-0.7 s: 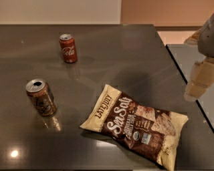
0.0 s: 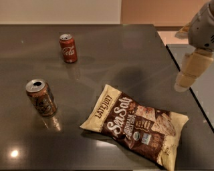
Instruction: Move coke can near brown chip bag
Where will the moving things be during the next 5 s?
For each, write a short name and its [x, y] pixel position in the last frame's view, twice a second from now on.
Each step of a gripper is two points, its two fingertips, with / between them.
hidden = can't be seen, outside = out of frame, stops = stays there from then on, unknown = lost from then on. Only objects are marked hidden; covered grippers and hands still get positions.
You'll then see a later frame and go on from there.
red Coca-Cola can: [69, 48] [69, 48] [69, 48] [69, 48] [69, 48] [69, 48] [69, 48] [69, 48] [69, 48] [69, 48] [77, 45]
robot gripper with beige fingers: [180, 89]/[177, 36] [155, 74]/[153, 27] [129, 60]/[130, 18] [108, 50]/[112, 13] [97, 50]/[103, 15] [85, 49]/[94, 18] [75, 50]/[85, 21] [66, 50]/[76, 23] [60, 50]/[69, 25] [63, 46]/[66, 35] [71, 44]/[74, 34]

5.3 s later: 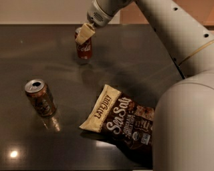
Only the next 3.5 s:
red Coca-Cola can: [84, 43] [101, 47] [115, 55] [126, 64] [135, 71] [139, 75] [140, 74] [140, 73]
robot gripper with beige fingers: [78, 42]/[81, 32] [96, 45]/[98, 35] [112, 53]/[113, 42] [122, 62]/[123, 50] [132, 69]/[133, 57] [136, 74]/[137, 62] [136, 74]/[138, 61] [136, 74]/[138, 60]

